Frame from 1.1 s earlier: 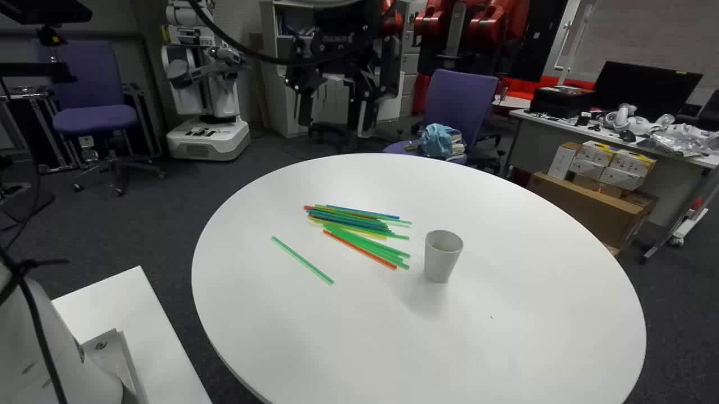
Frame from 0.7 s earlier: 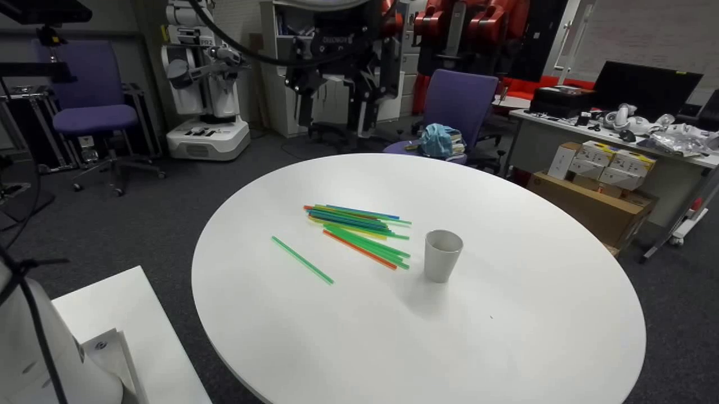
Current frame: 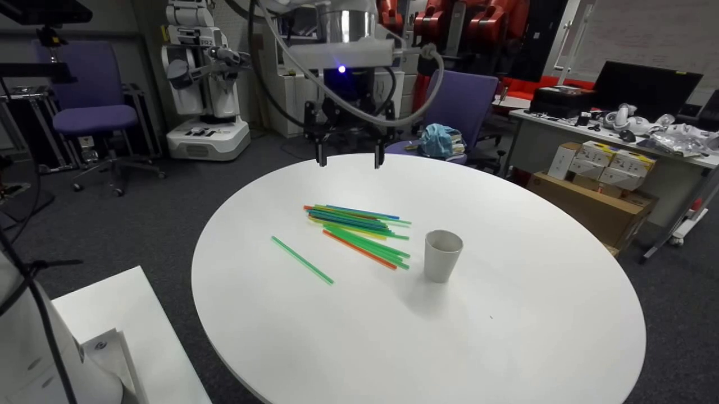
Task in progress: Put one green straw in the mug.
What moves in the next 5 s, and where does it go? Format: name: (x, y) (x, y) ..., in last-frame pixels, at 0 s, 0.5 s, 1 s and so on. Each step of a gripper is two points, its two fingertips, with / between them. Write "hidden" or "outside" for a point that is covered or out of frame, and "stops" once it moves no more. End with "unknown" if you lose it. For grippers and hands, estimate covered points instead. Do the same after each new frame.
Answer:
green straw: (302, 259) (302, 259) (302, 259) (302, 259) (302, 259) (302, 259) (302, 259) (302, 259) (302, 259) (302, 260) (321, 256)
gripper: (378, 169)/(328, 167) (353, 184)/(308, 180) (350, 193)/(305, 192) (349, 194)/(305, 193) (356, 217)/(320, 222) (339, 235)/(308, 244) (327, 236)/(300, 247) (321, 244)/(294, 255) (317, 251)/(290, 263) (310, 258)/(298, 264) (314, 262)/(313, 262)

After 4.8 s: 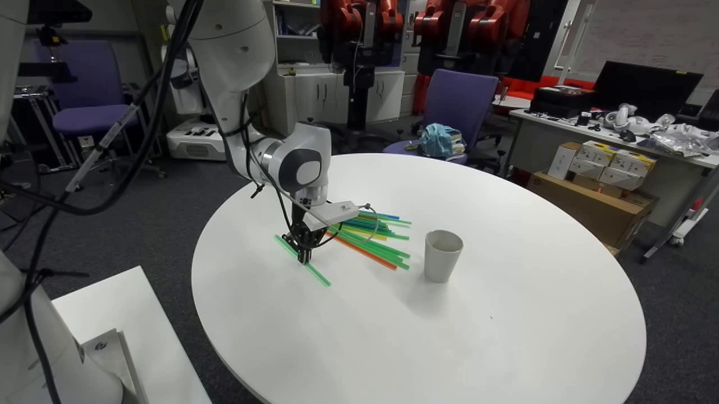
green straw: (302, 260) (349, 250) (395, 231) (437, 203) (474, 192) (483, 205) (478, 221) (471, 232) (457, 245) (439, 246) (435, 246)
gripper: (307, 260)/(303, 262) (347, 259)/(345, 261) (397, 231)/(396, 231) (439, 204)/(439, 204) (476, 193)/(475, 193) (491, 205)/(491, 206) (478, 225)/(477, 226) (474, 233)/(474, 234) (476, 230)/(465, 241) (450, 223)/(424, 239) (408, 187)/(373, 193)

